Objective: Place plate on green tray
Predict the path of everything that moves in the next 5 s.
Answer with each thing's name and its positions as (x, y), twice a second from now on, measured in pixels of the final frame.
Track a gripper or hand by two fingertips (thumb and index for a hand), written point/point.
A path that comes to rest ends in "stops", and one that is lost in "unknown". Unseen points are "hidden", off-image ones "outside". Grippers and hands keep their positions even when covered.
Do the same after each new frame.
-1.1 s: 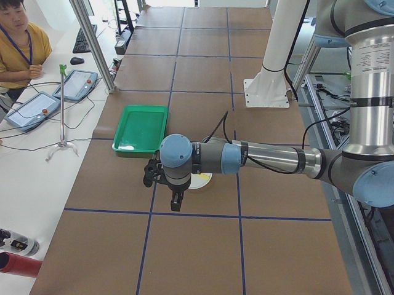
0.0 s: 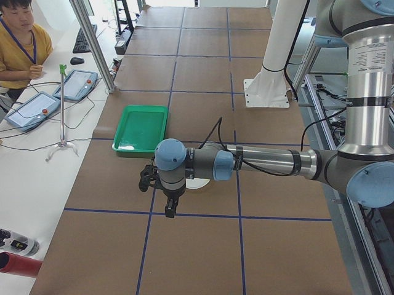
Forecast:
white plate with yellow utensil: (194, 172) (194, 172) (194, 172) (194, 172) (194, 172) (194, 172) (194, 172) (192, 167) (189, 155) (173, 144) (152, 133)
robot gripper: (169, 217)/(171, 213) (176, 214)/(178, 210) (183, 212)/(184, 206) (188, 208)/(188, 203) (189, 204)/(189, 198) (190, 200)/(190, 194) (190, 198)/(190, 194) (189, 191)/(190, 188) (188, 177)/(189, 174) (174, 164)/(175, 161) (155, 152)/(155, 149)
human hand: (41, 66)/(42, 69) (41, 66)/(43, 69) (41, 66)/(43, 69) (41, 66)/(43, 69) (41, 66)/(43, 69) (42, 65)/(44, 68) (45, 56)/(48, 59) (46, 52)/(50, 54) (44, 52)/(49, 55) (43, 54)/(48, 58) (42, 58)/(47, 62)

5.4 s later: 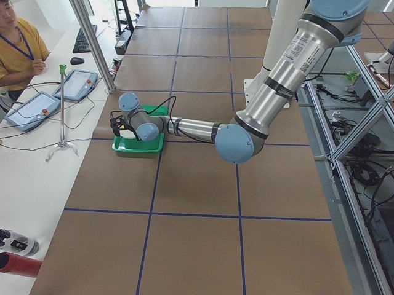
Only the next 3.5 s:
white plate with yellow utensil: (134, 123) (141, 125) stops
robot gripper: (138, 141)/(139, 138) (145, 140)/(146, 137) (147, 145)/(147, 141) (149, 156)/(150, 151) (163, 201)/(165, 197) (171, 212)/(172, 207) (175, 218)/(175, 214) (170, 215)/(171, 210)

